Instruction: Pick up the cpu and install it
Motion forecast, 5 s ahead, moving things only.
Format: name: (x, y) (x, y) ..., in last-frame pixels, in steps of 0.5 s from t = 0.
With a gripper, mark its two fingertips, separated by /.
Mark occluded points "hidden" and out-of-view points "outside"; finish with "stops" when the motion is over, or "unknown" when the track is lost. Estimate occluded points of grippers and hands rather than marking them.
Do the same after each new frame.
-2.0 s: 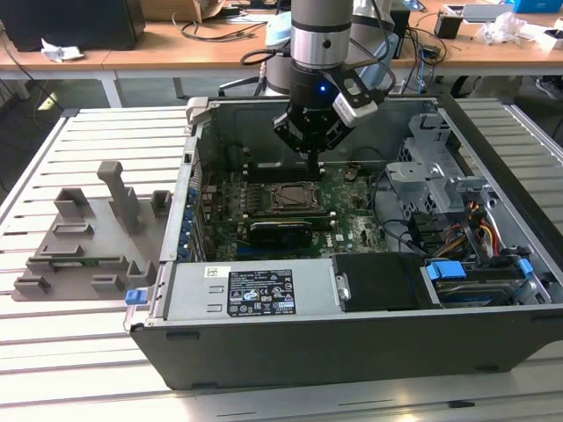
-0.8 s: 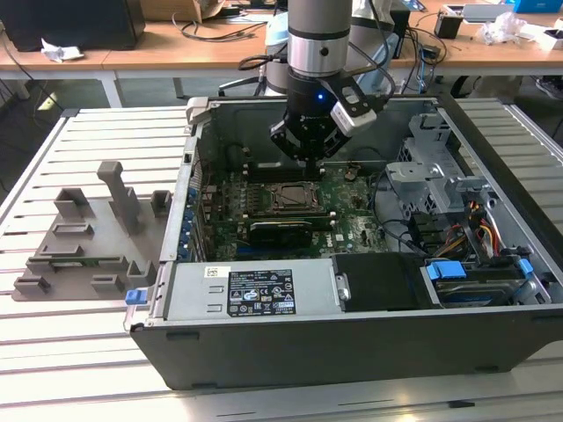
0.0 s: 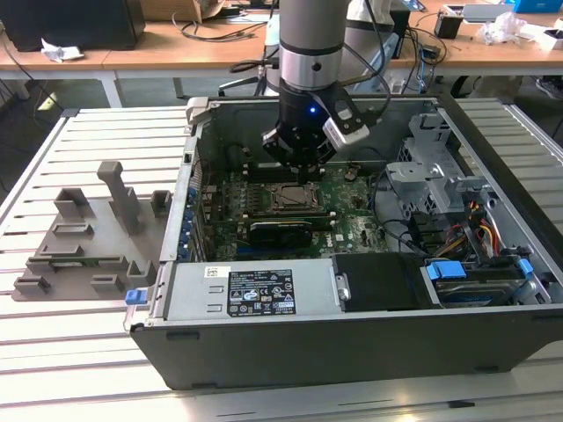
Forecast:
gripper: (302, 186)/(302, 186) (300, 190)/(299, 190) (297, 199)/(296, 199) (289, 207)/(288, 207) (279, 215)/(279, 215) (272, 215)/(271, 215) (270, 214)/(270, 214) (270, 214)/(269, 214) (269, 211)/(268, 211) (269, 212)/(268, 212) (274, 205)/(273, 205)

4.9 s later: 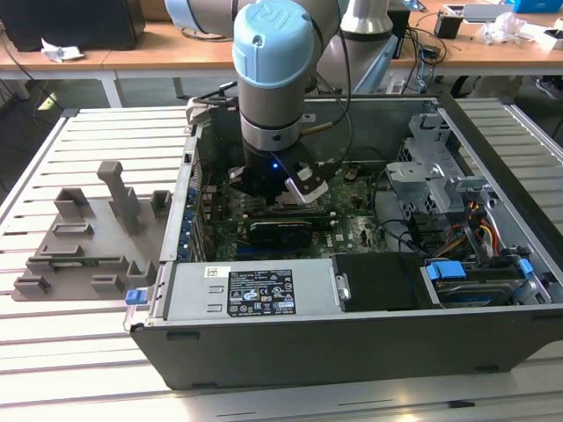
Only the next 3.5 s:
gripper: (271, 206)/(270, 206) (285, 205)/(285, 205) (298, 202)/(298, 202) (299, 197)/(299, 197) (300, 203)/(300, 203) (301, 193)/(301, 193) (302, 182)/(301, 182) (302, 174)/(302, 174)

